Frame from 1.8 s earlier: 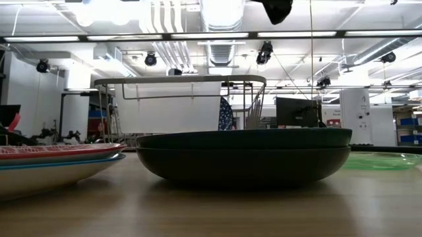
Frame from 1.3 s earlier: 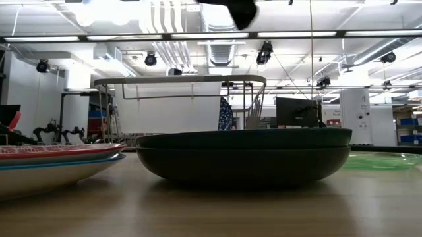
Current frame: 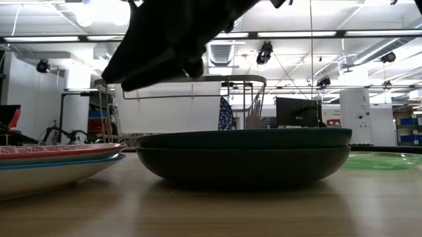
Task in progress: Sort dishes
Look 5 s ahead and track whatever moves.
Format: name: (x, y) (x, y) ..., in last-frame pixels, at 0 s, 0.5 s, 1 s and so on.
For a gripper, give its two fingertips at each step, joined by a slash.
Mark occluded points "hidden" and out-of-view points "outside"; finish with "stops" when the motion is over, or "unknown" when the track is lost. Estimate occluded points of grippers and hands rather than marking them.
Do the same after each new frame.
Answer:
red patterned plate: (15, 159) (17, 159) (20, 159) (22, 159) (28, 158) (33, 158) (38, 158) (43, 160) (50, 161) stops
blue-rimmed white plate: (12, 175) (12, 175) (13, 175) (13, 175) (18, 175) (23, 175) (28, 175) (34, 176) (43, 178) (46, 179) (47, 181)
dark teal shallow bowl: (244, 150) (245, 150) (245, 150) (246, 150) (253, 150) (260, 150) (265, 149) (269, 149) (282, 149) (287, 149) (289, 149)
dark olive shallow bowl: (243, 167) (244, 167) (245, 167) (245, 167) (252, 167) (259, 167) (263, 167) (268, 167) (280, 166) (286, 166) (288, 166)
robot's right gripper: (107, 80)/(124, 88) (108, 105)/(127, 109) (107, 127)/(125, 129) (108, 128)/(126, 130) (109, 131)/(124, 132) (113, 141)/(127, 142) (110, 156)/(123, 158) (112, 150)/(116, 150) (114, 144)/(117, 144) (112, 141)/(116, 142) (121, 154)/(132, 161)

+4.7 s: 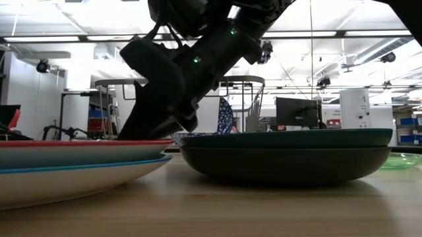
red patterned plate: (50, 158) (54, 162) (58, 165) (60, 168) (58, 170) (58, 169) (60, 163) (59, 161) (59, 162) (63, 159) (65, 154)
blue-rimmed white plate: (46, 179) (48, 182) (50, 186) (51, 188) stops
dark teal shallow bowl: (287, 149) (291, 149) (295, 149) (299, 149) stops
dark olive shallow bowl: (286, 166) (290, 166) (294, 165) (298, 165) stops
robot's left gripper: outside outside outside outside/(4, 115) outside outside outside outside outside outside outside
robot's right gripper: (120, 149)/(127, 151) (117, 156)/(129, 163) (111, 158)/(116, 160) (116, 139)/(116, 139) (117, 133)/(117, 133) (161, 104)/(161, 104) (173, 108)/(173, 108) (173, 129)/(174, 129) (151, 123)/(162, 129) (140, 144)/(158, 148) (126, 143)/(140, 152)

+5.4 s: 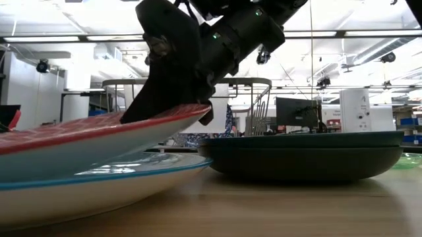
red patterned plate: (62, 144) (66, 137) (65, 132) (58, 121) (57, 109) (59, 99) (62, 93) (63, 84) (60, 79) (58, 77) (69, 71)
blue-rimmed white plate: (55, 188) (55, 188) (43, 195) (43, 194) (44, 192) (46, 190) (46, 190) (48, 188) (48, 188) (47, 185) (46, 182)
robot's left gripper: outside (28, 134)/(28, 135) (29, 75)/(28, 72) (26, 52)/(28, 47) outside outside outside outside (6, 32)/outside (19, 3)/outside outside
robot's right gripper: (123, 128)/(128, 132) (125, 103)/(127, 105) (120, 93)/(121, 94) (118, 81)/(119, 82) (119, 65)/(120, 65) (121, 52)/(121, 52) (120, 41)/(120, 41) (123, 22)/(124, 23) (116, 4)/(116, 5) (115, 3)/(115, 3) (127, 10)/(129, 15)

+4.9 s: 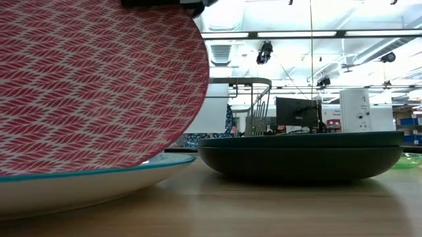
red patterned plate: (65, 75) (87, 55) (93, 62) (100, 25) hidden hidden hidden hidden hidden hidden hidden
robot's right gripper: (123, 5)/(125, 9) (135, 7)/(134, 23) (135, 23)/(135, 26) outside outside outside outside outside outside outside outside

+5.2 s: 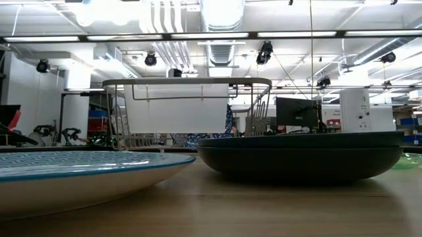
red patterned plate: hidden (212, 1) (209, 36) (206, 71) (203, 86) (204, 92) (206, 96) (210, 103) (212, 105) stops
robot's right gripper: outside outside (225, 31)/(226, 31) (213, 68)/(214, 69) (210, 80)/(210, 80) (210, 85)/(211, 85) (213, 90)/(213, 90) (216, 95)/(216, 95) stops

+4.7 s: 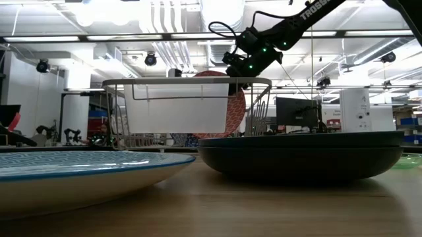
red patterned plate: (212, 105) (213, 109) (213, 113) (209, 117) (201, 120) stops
wire dish rack with white caddy: (187, 116) (187, 116) (187, 116) (187, 116) (187, 116) (187, 116) (187, 116) (187, 116) (187, 116) (178, 116) (178, 116)
robot's left gripper: outside outside outside outside outside outside outside (86, 41)/(73, 34) (46, 99)/(21, 98) outside outside
robot's right gripper: (217, 97)/(217, 97) (217, 98)/(218, 98) (217, 97)/(217, 98) (217, 97)/(217, 97) (214, 94)/(216, 94) (223, 89)/(225, 89) (237, 67)/(238, 70) (253, 42)/(251, 47) (230, 29)/(228, 35) (176, 63)/(176, 68) (184, 87)/(185, 91)

